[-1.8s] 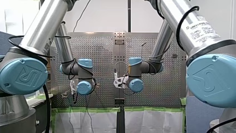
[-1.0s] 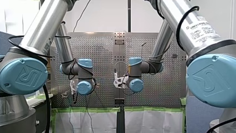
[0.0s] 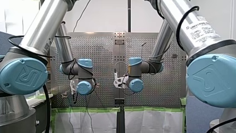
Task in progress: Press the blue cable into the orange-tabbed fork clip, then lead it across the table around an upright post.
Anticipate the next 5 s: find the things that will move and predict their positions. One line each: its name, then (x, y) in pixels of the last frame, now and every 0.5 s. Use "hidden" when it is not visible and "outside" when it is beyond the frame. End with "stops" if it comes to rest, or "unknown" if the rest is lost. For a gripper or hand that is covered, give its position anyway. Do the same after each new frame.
blue cable: (88, 112) (88, 112) (88, 112) (88, 112) (88, 112) (88, 112) (88, 112) (85, 113) (77, 115) (72, 116) (76, 116)
robot's left gripper: (93, 81) (93, 81) (93, 81) (93, 81) (93, 81) (93, 81) (93, 81) (92, 81) (84, 89) (79, 91) (83, 89)
robot's right gripper: (127, 78) (127, 78) (127, 78) (127, 78) (127, 78) (126, 78) (127, 79) (126, 83) (124, 95) (123, 91) (123, 77)

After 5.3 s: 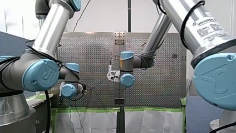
blue cable: (79, 116) (76, 117) (82, 116) (80, 118) (81, 118) (84, 116) (83, 116) (82, 116) (81, 116) (80, 116) (79, 116)
robot's left gripper: (84, 88) (85, 90) (86, 92) (85, 99) (85, 98) (87, 93) (87, 92) (86, 90) (85, 90) stops
robot's right gripper: (122, 73) (120, 77) (121, 87) (121, 93) (121, 93) (120, 90) (121, 89) (121, 89) (122, 89) (123, 90) (124, 90)

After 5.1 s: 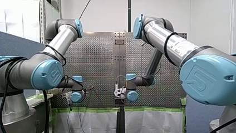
blue cable: (79, 116) (79, 116) (78, 116) (81, 116) (81, 116) (85, 116) (88, 116) (87, 116) (88, 115) stops
robot's left gripper: (84, 91) (83, 91) (82, 91) (83, 92) (82, 97) (83, 99) (81, 98) (81, 98) (82, 95) (83, 92) (84, 92)

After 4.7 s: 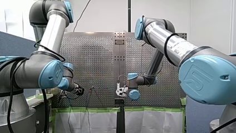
robot's left gripper: (83, 92) (84, 91) (85, 91) (85, 91) (85, 90) (86, 89) (86, 89) (89, 90) (96, 84) (102, 86) (104, 88)

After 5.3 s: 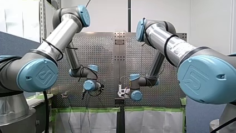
blue cable: (88, 112) (88, 112) (88, 111) (88, 110) (88, 111) (88, 111) (88, 111) (88, 111) (88, 110) (88, 109) (88, 106)
robot's left gripper: (102, 88) (101, 90) (101, 86) (103, 77) (102, 84) (102, 84) (102, 87) (100, 87) (101, 86) (103, 78) (105, 70)
robot's right gripper: (127, 91) (127, 91) (127, 91) (127, 91) (126, 91) (126, 91) (126, 91) (126, 91) (127, 90) (129, 81) (130, 70)

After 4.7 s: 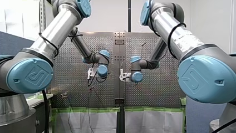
blue cable: (88, 108) (88, 105) (89, 102) (90, 99) (92, 96) (94, 94) (94, 94) (95, 94) (95, 94) stops
robot's left gripper: (104, 75) (105, 66) (105, 53) (104, 39) (106, 35) (111, 34) (117, 34) (123, 34) (127, 34) (133, 38) (134, 41)
robot's right gripper: (130, 77) (130, 65) (130, 51) (133, 38) (140, 32) (150, 31) (154, 31) (159, 31) (162, 34) (166, 36) (166, 40)

